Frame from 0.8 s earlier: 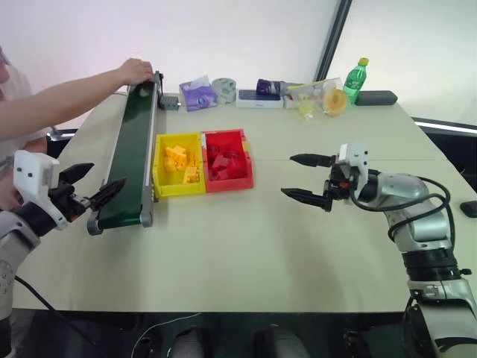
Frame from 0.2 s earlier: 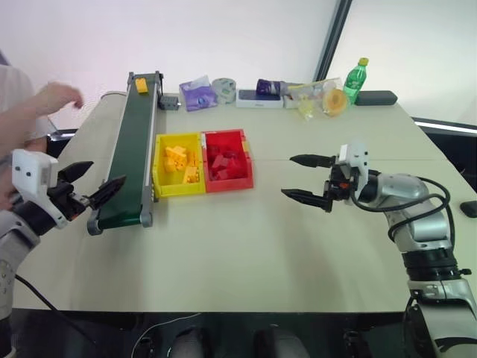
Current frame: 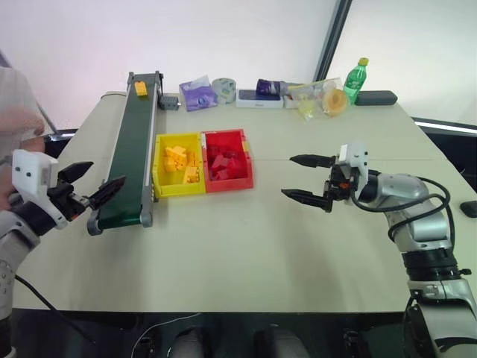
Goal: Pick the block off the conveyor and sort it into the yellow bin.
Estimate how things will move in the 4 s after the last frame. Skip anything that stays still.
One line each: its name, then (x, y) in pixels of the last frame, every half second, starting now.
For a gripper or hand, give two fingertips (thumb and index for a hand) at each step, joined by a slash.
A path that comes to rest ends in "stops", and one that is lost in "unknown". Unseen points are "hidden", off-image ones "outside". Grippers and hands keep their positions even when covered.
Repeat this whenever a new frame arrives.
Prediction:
yellow toy block: (141, 89) (139, 98) (137, 110) (134, 122) (135, 134) (129, 150) (125, 164) (141, 162) (173, 146)
left gripper: (93, 163)/(126, 176) (92, 164)/(125, 177) (89, 162)/(123, 175) (87, 161)/(121, 173) (74, 154)/(113, 157) (92, 155)/(130, 157) (107, 162)/(137, 163) (133, 161)/(150, 161) (165, 145)/(183, 143)
hand on the right: (36, 132)/(43, 131) (42, 155)/(49, 151) stops
hand on the left: (13, 198)/(9, 209) (11, 204)/(6, 214) (13, 203)/(7, 214) (13, 203)/(7, 213) (16, 200)/(7, 212) (13, 209)/(5, 221) (11, 215)/(3, 226) stops

